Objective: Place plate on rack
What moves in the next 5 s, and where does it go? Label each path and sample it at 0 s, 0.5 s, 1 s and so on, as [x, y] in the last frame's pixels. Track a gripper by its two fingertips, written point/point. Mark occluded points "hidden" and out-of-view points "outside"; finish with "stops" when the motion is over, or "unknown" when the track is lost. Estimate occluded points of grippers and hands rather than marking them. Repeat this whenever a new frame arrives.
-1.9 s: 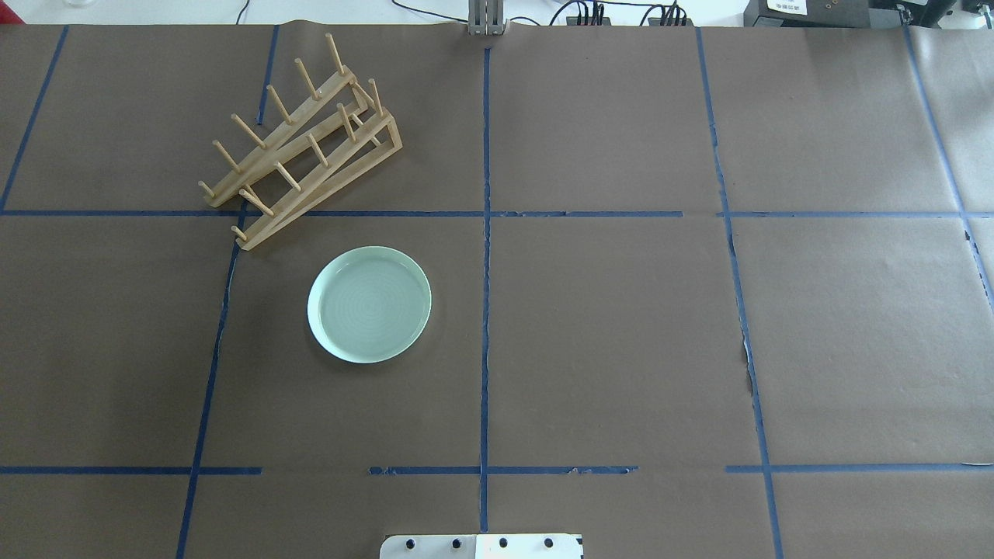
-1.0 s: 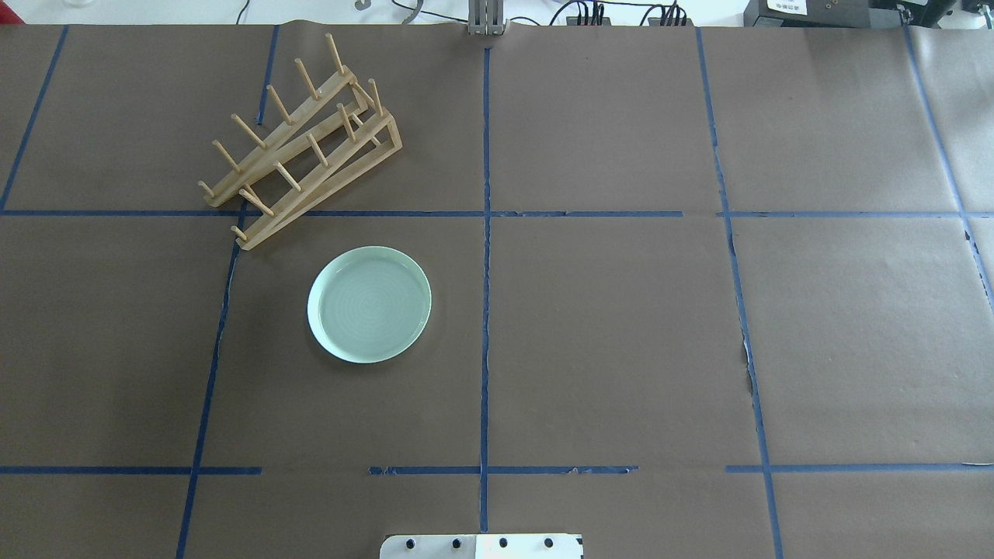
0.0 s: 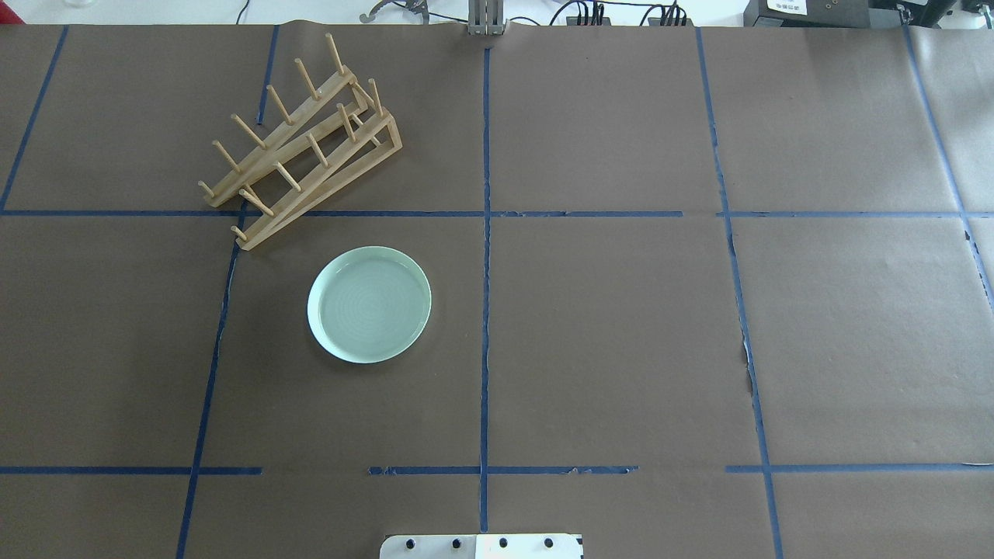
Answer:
pale green plate: [370, 304] [370, 304] [370, 304] [370, 304] [370, 304] [373, 297] [382, 258] [396, 197] [355, 68] [331, 21] [321, 31]
robot's left gripper: outside [140, 187]/[205, 176] [326, 251]/[386, 238] [403, 284]/[457, 272] [412, 301]/[456, 292] [429, 299]/[435, 297] [435, 233]/[437, 232] [425, 142]/[426, 140] outside outside outside

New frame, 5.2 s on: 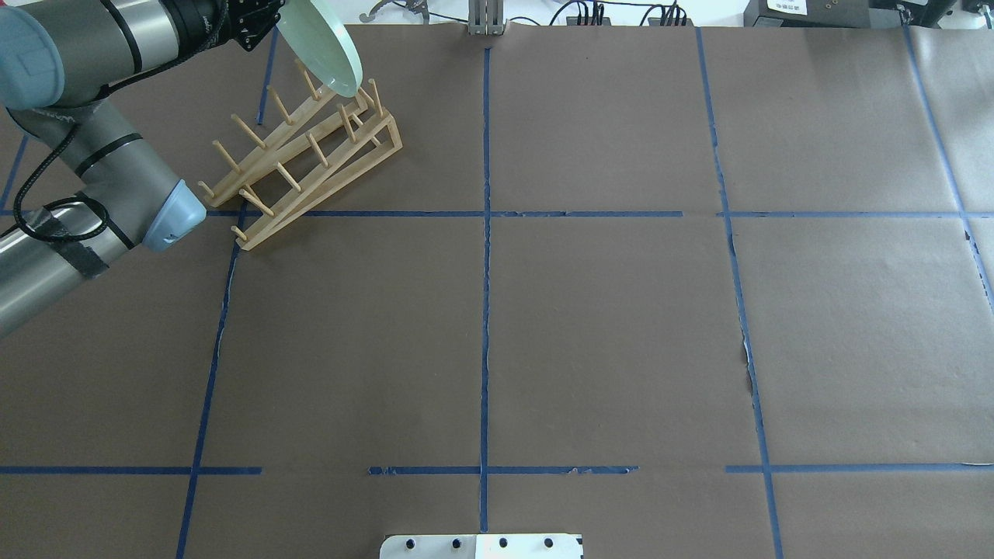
pale green plate: [318, 39] [324, 60] [328, 68] [338, 74] stops
robot's left gripper: outside [315, 9]/[315, 7] [319, 23]/[319, 22] [320, 29]/[325, 13] [271, 47]/outside [89, 73]/[139, 57] outside outside outside outside outside

